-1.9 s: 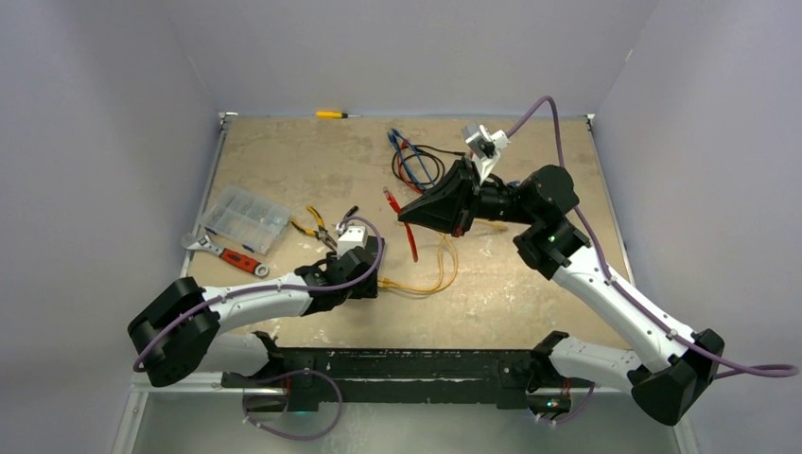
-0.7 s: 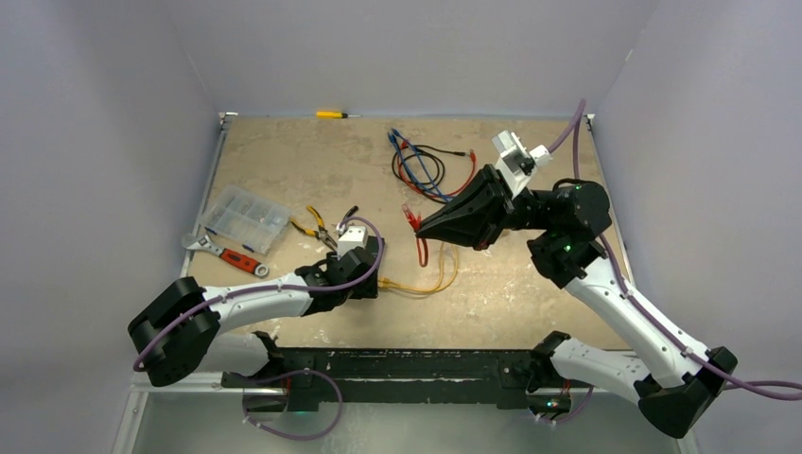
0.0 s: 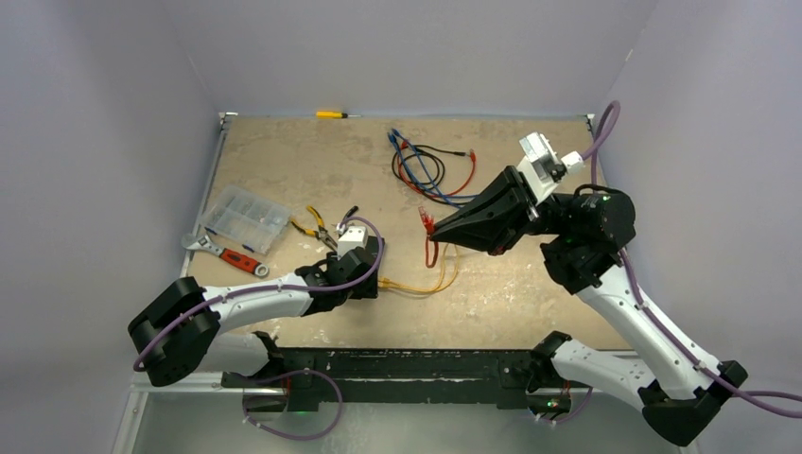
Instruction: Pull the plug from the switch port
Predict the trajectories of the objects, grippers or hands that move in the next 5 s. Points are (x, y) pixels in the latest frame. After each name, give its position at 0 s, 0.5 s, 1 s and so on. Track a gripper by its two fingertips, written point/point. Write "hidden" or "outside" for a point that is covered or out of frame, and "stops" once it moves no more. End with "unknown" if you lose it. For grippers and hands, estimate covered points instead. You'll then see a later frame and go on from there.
red network cable: (430, 240) (429, 219) (431, 207) (435, 200) (440, 191) (444, 181) (448, 171) (440, 176) (435, 179) stops
robot's right gripper: (431, 231)/(431, 231) (426, 195)/(426, 195) (401, 179)/(401, 179) (405, 176)/(405, 176) (426, 138)/(426, 138) (428, 132)/(428, 132) (415, 134)/(415, 134) (409, 117)/(424, 118) (409, 127)/(434, 128) (414, 152)/(436, 152) (401, 221)/(420, 219)

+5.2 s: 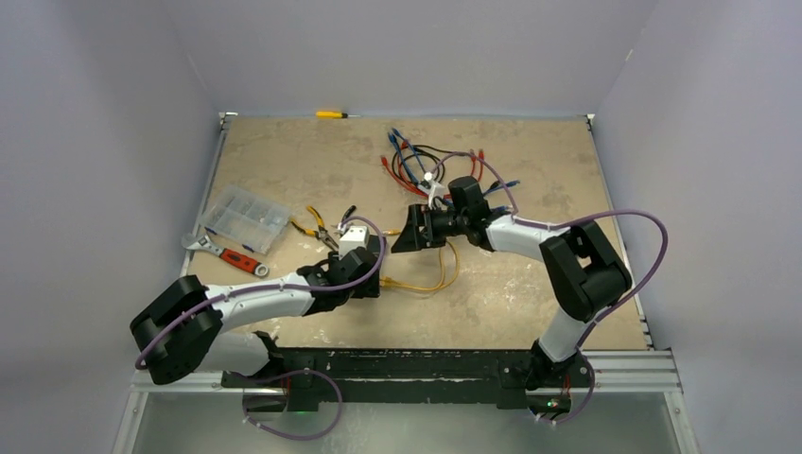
robot's right gripper: (392, 249)/(409, 247) (389, 270)/(400, 269) (386, 278)/(391, 278) (381, 282)/(385, 283) (378, 284)/(381, 285) (376, 283)/(379, 284) (376, 284)/(377, 284) (377, 284)/(378, 284) (378, 282)/(379, 282) (380, 280)/(382, 280) (383, 278)/(384, 278)

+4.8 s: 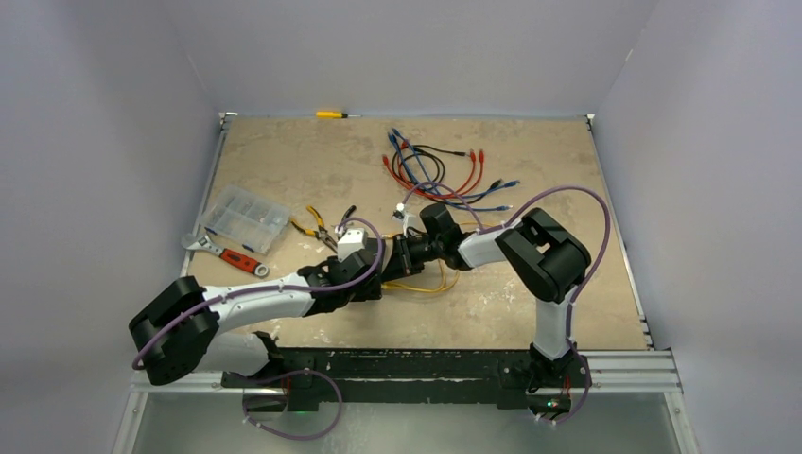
yellow network cable: (424, 263) (425, 263) (427, 263) (439, 267) (443, 268) (441, 267) (439, 265) (436, 262) (431, 254) (429, 241) (438, 200)
robot's right gripper: (382, 279)/(383, 278) (385, 277)/(387, 276) (389, 277)/(391, 276) (402, 277)/(403, 276) (399, 265)/(400, 265) (401, 257)/(416, 252) (393, 276)/(407, 268) (401, 272)/(401, 272) (392, 253)/(392, 253) (398, 212)/(398, 212) (422, 167)/(422, 167)

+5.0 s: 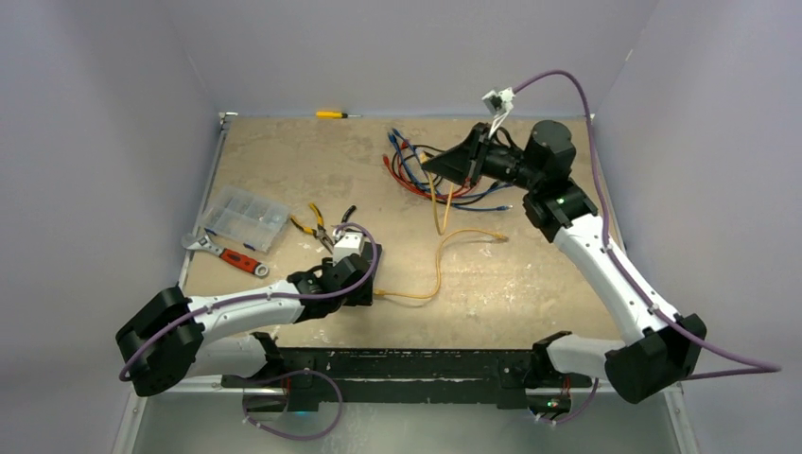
yellow network cable: (439, 197) (465, 183) (461, 168) (458, 175) stops
robot's left gripper: (346, 289)/(370, 291) (346, 289)/(370, 291) (347, 287)/(371, 289) (347, 287)/(371, 289) (347, 287)/(371, 289) (347, 287)/(371, 289) (341, 286)/(373, 289) (347, 264)/(383, 271) (349, 262)/(374, 266) (351, 263)/(373, 266) (352, 268)/(374, 269)
robot's right gripper: (424, 163)/(424, 163) (433, 136)/(433, 136) (438, 126)/(438, 126) (426, 137)/(426, 137) (414, 121)/(435, 124) (417, 147)/(442, 148) (417, 221)/(439, 221) (408, 247)/(428, 243) (399, 268)/(415, 264) (386, 280)/(399, 278) (374, 292)/(382, 292)

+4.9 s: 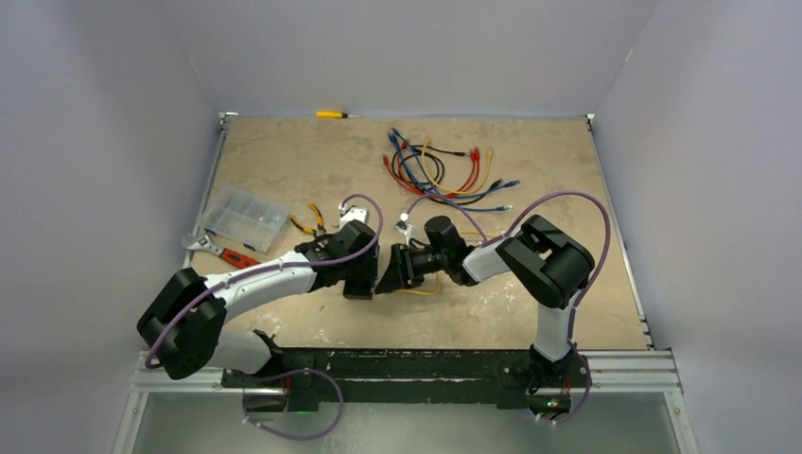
yellow network cable: (439, 263) (439, 263) (439, 263) (439, 263) (443, 239) (448, 213) (452, 188) (476, 164) (469, 163) (452, 177) (449, 179)
black network switch: (361, 271) (361, 271) (355, 273) (345, 276) stops
robot's left gripper: (351, 268)/(374, 269) (352, 269)/(375, 269) (350, 269)/(373, 269) (334, 272)/(357, 272) (330, 274)/(357, 275) (339, 263)/(375, 264) (343, 260)/(378, 260) (345, 263)/(379, 263) (347, 267)/(381, 267) stops
robot's right gripper: (375, 291)/(384, 290) (373, 293)/(375, 293) (374, 293)/(374, 293) (376, 291)/(376, 291) (377, 283)/(377, 283) (389, 239)/(389, 239) (411, 152)/(411, 152) (425, 117)/(426, 117) (416, 121)/(416, 121) (404, 125)/(413, 126) (414, 121)/(438, 124)

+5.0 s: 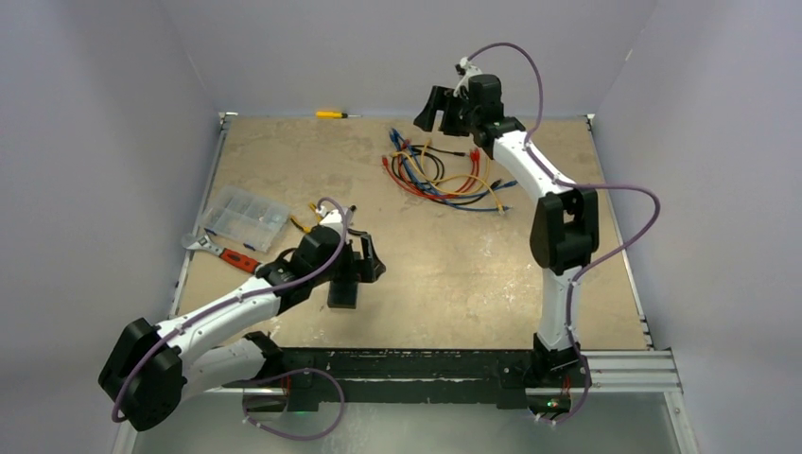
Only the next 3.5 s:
robot's left gripper: (352, 266)/(384, 267) (337, 239)/(367, 237) (303, 218)/(337, 211) (269, 221)/(306, 209) (249, 237)/(287, 226) (256, 224)/(292, 217) (262, 213)/(298, 208) (262, 214)/(298, 209)
robot's right gripper: (415, 122)/(440, 125) (447, 161)/(478, 163) (491, 192)/(526, 198) (507, 195)/(542, 206) (519, 210)/(555, 219) (519, 212)/(554, 219) (521, 190)/(557, 198) (521, 190)/(557, 198)

